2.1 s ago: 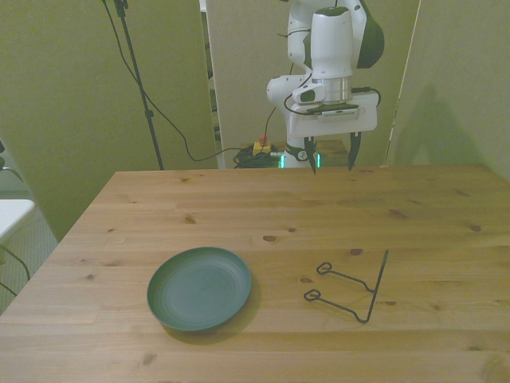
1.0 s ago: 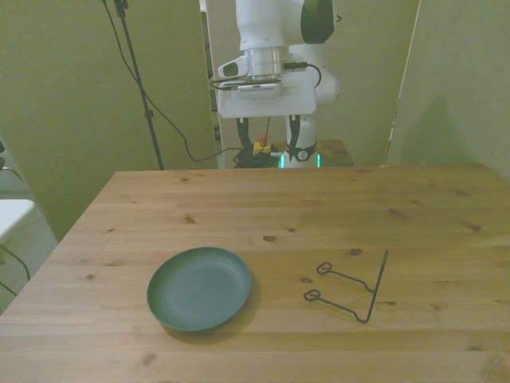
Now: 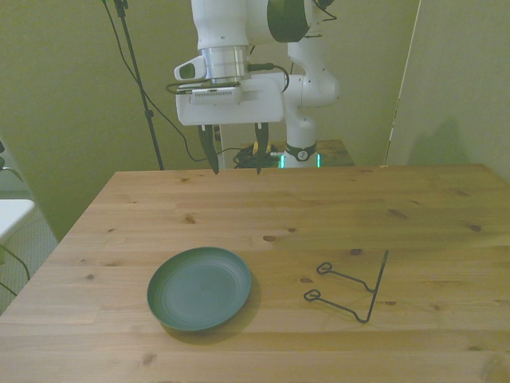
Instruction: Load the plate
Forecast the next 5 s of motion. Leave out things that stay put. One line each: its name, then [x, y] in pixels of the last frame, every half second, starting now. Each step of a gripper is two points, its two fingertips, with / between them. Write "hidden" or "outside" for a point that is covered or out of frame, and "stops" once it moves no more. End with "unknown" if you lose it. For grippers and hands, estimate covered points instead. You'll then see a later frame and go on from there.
green plate: [199, 289] [199, 289] [199, 289] [199, 289] [199, 289] [199, 289] [199, 289] [200, 288] [202, 285] [212, 274] [222, 264]
robot gripper: [217, 174]/[258, 174] [196, 213]/[241, 218] [203, 253]/[248, 261] [205, 269]/[249, 278] [209, 275]/[253, 285] [224, 288]/[269, 299] [231, 290]/[270, 304] [238, 297]/[259, 305] [242, 301]/[246, 302] [252, 281]/[256, 282] [262, 261]/[265, 262]

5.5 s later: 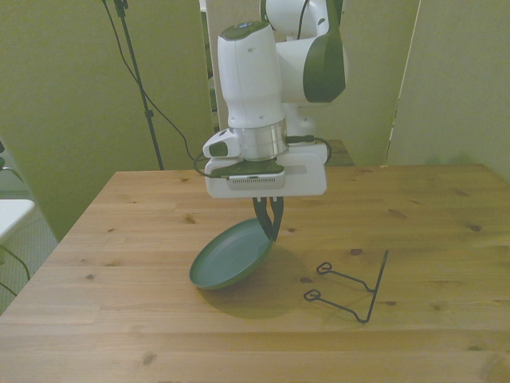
green plate: [232, 254] [256, 238] [287, 222] [302, 214] [308, 201] [324, 211] [328, 221] [335, 220] [338, 218] stops
robot gripper: [272, 241]/[275, 242] [291, 214]/[295, 215] [321, 189]/[325, 190] [331, 176]/[335, 175] [333, 156]/[337, 155] [346, 162]/[351, 161] [349, 173]/[353, 171] [353, 169]/[359, 167] stops

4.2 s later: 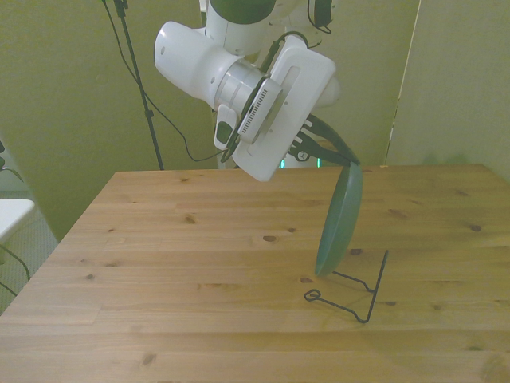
green plate: [339, 219] [340, 219] [340, 220] [343, 222] [346, 223] [347, 232] [346, 248] [349, 253] [352, 258] [354, 262] [352, 263]
robot gripper: [354, 167]/[360, 164] [354, 168]/[361, 165] [355, 168]/[361, 166] [357, 170]/[364, 167] [360, 171]/[367, 168] [360, 180]/[366, 178] [356, 199]/[364, 197] [362, 205]/[369, 203] [367, 211]/[374, 209] [371, 217]/[378, 214] [371, 218]/[378, 216]

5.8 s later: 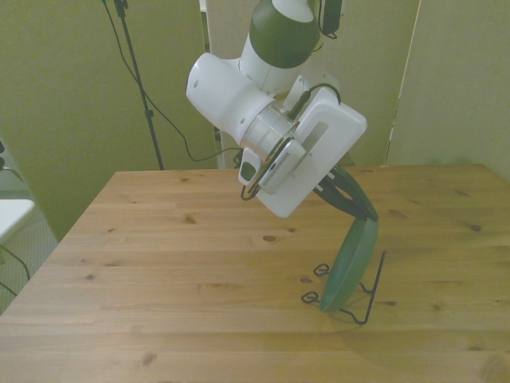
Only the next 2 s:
robot gripper: [371, 221]/[378, 219] [369, 221]/[376, 218] [367, 223]/[376, 216] [358, 216]/[380, 199] [329, 182]/[365, 162]

